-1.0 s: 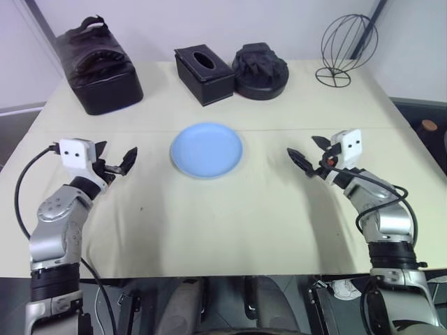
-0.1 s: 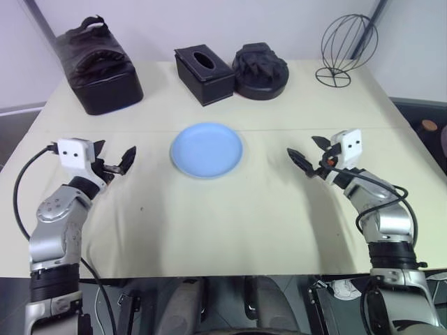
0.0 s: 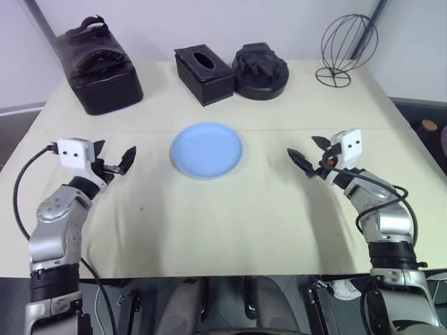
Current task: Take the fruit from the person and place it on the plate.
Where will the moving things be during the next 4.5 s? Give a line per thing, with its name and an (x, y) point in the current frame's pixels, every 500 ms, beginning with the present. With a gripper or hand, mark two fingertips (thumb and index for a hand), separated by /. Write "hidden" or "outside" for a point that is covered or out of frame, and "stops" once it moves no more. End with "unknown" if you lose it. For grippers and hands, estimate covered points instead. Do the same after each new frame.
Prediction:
orange fruit: hidden (438, 104) (330, 88) (303, 89) (297, 92) (294, 93) (268, 107) (224, 125) (221, 147) (224, 150)
left gripper: (105, 140)/(135, 146) (104, 140)/(135, 146) (104, 142)/(134, 148) (142, 128)/(164, 148) (169, 125)/(186, 151) (173, 126)/(191, 152) (163, 137)/(182, 161) (148, 151)/(169, 172) (145, 154)/(168, 174) (106, 147)/(136, 157)
right gripper: (287, 148)/(312, 136) (287, 148)/(312, 136) (286, 147)/(311, 136) (287, 148)/(311, 135) (290, 121)/(318, 109) (276, 103)/(306, 90) (247, 111)/(275, 99) (205, 131)/(230, 119) (203, 139)/(223, 126) (258, 122)/(283, 107)
human hand: outside (437, 89)/(414, 109) (334, 72)/(301, 87) (309, 72)/(273, 87) (304, 75)/(267, 90) (301, 77)/(264, 92) (344, 95)/(316, 103) (414, 120)/(400, 115) (430, 128)/(433, 131) (431, 130)/(434, 134)

